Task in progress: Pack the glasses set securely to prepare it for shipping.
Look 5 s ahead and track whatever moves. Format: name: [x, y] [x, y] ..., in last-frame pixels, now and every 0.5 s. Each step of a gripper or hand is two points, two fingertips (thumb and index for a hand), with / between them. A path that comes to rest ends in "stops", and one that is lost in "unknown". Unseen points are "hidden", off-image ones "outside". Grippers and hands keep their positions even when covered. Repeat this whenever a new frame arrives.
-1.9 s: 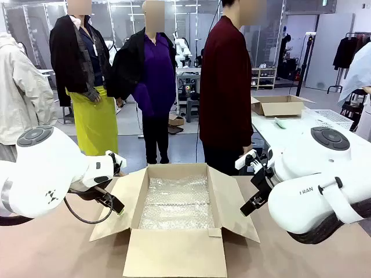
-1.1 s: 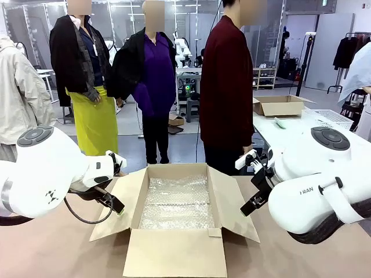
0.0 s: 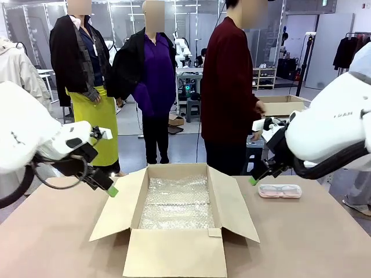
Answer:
green glasses case: hidden [280, 123] hidden hidden hidden [270, 102] hidden hidden hidden hidden hidden
hand of person in maroon on the right: [265, 109]/[263, 114] [310, 104]/[314, 108] outside outside outside [274, 94]/[272, 101] [274, 96]/[271, 103] [274, 98]/[271, 104] [274, 100]/[270, 106] [269, 105]/[265, 111] [263, 108]/[260, 113]
hand of person in maroon on the left: [259, 136]/[252, 141] [278, 118]/[274, 122] outside outside outside [261, 103]/[258, 107] outside outside outside outside outside
hand of person in white jacket: outside outside outside outside outside [61, 137]/[64, 139] [61, 139]/[62, 142] [61, 142]/[60, 145] [61, 144]/[57, 148] stops
robot's left gripper: [115, 194]/[99, 187] [80, 185]/[76, 174] [57, 178]/[59, 162] stops
robot's right gripper: [273, 177]/[251, 182] [297, 165]/[278, 173] [299, 160]/[286, 172] [299, 160]/[287, 174] [287, 162]/[289, 180] [283, 169]/[287, 186] [283, 175]/[288, 189] [281, 181]/[286, 194] [276, 185]/[281, 198] [276, 186]/[280, 200] [278, 194]/[278, 198]

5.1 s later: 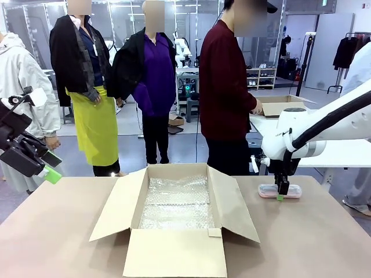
pink glasses case: [280, 191] [279, 189] [281, 170] [286, 165] [288, 164] [270, 159] [244, 158] [210, 166] [176, 175] [177, 184] [179, 189]
green glasses case: hidden hidden hidden hidden hidden hidden hidden hidden [277, 173] [279, 191] [281, 197]
hand of person in maroon on the right: [261, 108]/[259, 114] [264, 106]/[261, 113] [262, 108]/[259, 114] [261, 107]/[258, 114] [261, 109]/[257, 118] outside outside outside [257, 177]/[278, 177] [258, 193]/[281, 196] [260, 202]/[285, 203]
robot's right gripper: [278, 195]/[278, 196] [276, 188]/[278, 197] [278, 169]/[280, 178] [283, 163]/[285, 172] [284, 164]/[286, 174] [276, 160]/[279, 170] [229, 153]/[232, 163] [185, 162]/[186, 172] [175, 175]/[175, 184] [175, 185]/[175, 194] [178, 186]/[177, 198]

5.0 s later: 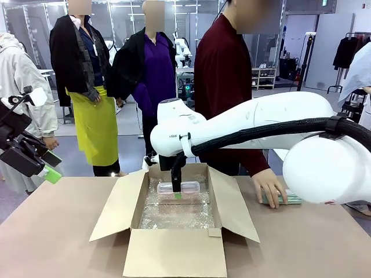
hand of person in maroon on the right: [260, 202]/[285, 203] [269, 164]/[277, 163] [244, 155]/[238, 157] outside outside [262, 141]/[270, 140] [268, 137]/[274, 137] outside outside [311, 149]/[321, 147] [322, 155]/[331, 153]
hand of person in maroon on the left: outside outside outside outside outside outside [267, 143]/[262, 148] [268, 144]/[265, 149] outside [299, 121]/[301, 125] outside
hand of person in white jacket: [57, 145]/[53, 149] [55, 144]/[51, 148] [46, 143]/[43, 147] [45, 141]/[41, 145] [44, 141]/[41, 145] outside outside outside outside outside outside
robot's right gripper: [178, 186]/[177, 198] [181, 185]/[179, 198] [181, 184]/[179, 197] [181, 184]/[179, 198] [181, 184]/[179, 198] [185, 167]/[184, 180] [210, 155]/[215, 168] [247, 163]/[255, 177] [250, 164]/[257, 178] [258, 167]/[265, 181] [279, 180]/[286, 195]

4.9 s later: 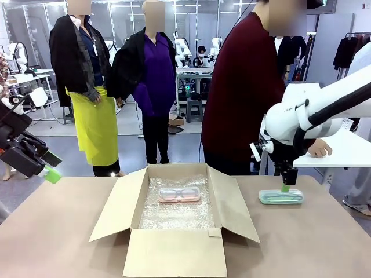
green glasses case: [281, 197] [281, 197] [281, 197] [281, 197] [280, 195] [278, 188] [272, 171] [255, 161] [222, 168] [194, 178] [184, 188]
brown cardboard box: hidden hidden [279, 107] [277, 106] [276, 105] [278, 118] [284, 120] [287, 120] stops
clear bubble wrap sheet: hidden hidden hidden hidden [305, 111] [319, 88] [313, 80] [310, 75] hidden hidden hidden
hand of person in maroon on the right: [322, 155]/[331, 153] outside outside outside [324, 97]/[329, 93] [325, 64]/[330, 59] [314, 54]/[319, 50] [307, 48]/[312, 44] outside outside outside
hand of person in maroon on the left: outside outside outside outside outside [259, 103]/[257, 108] outside outside [271, 106]/[281, 104] outside outside
robot's right gripper: [277, 178]/[284, 192] [278, 185]/[285, 199] [278, 188]/[284, 202] [277, 194]/[282, 207] [276, 194]/[280, 204] [276, 187]/[280, 197] [274, 166]/[278, 175] [252, 161]/[255, 169] [216, 168]/[217, 176] [192, 180]/[191, 189] [184, 188]/[181, 197]

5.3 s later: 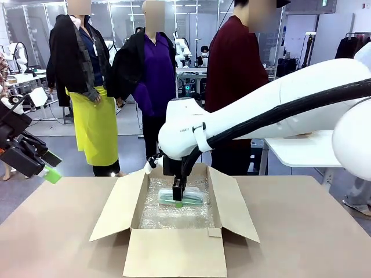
green glasses case: [181, 197] [181, 206] stops
robot's right gripper: [182, 198]/[178, 207] [183, 199]/[178, 212] [183, 196]/[178, 211] [183, 197]/[178, 211] [183, 197]/[178, 211] [183, 197]/[178, 211] [192, 168]/[183, 182] [224, 152]/[213, 164] [270, 150]/[262, 161] [285, 156]/[275, 167] [284, 154]/[275, 166]

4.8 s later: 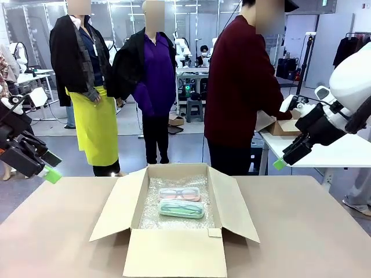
hand of person in maroon on the right: outside [288, 119]/[292, 120] outside [282, 119]/[288, 116] [258, 139]/[251, 143] [235, 154]/[227, 156] [243, 146]/[238, 149] [245, 152]/[238, 155] stops
hand of person in maroon on the left: outside outside outside [263, 96]/[268, 98] [252, 102]/[256, 102] outside outside outside outside outside outside
robot's left gripper: [59, 180]/[60, 164] [62, 170]/[61, 162] [83, 163]/[76, 172] [89, 167]/[81, 178] [88, 166]/[81, 176] [91, 177]/[83, 189] [97, 186]/[90, 199] [107, 190]/[101, 205] [110, 193]/[105, 208] [116, 201]/[116, 203] [115, 197]/[114, 199]

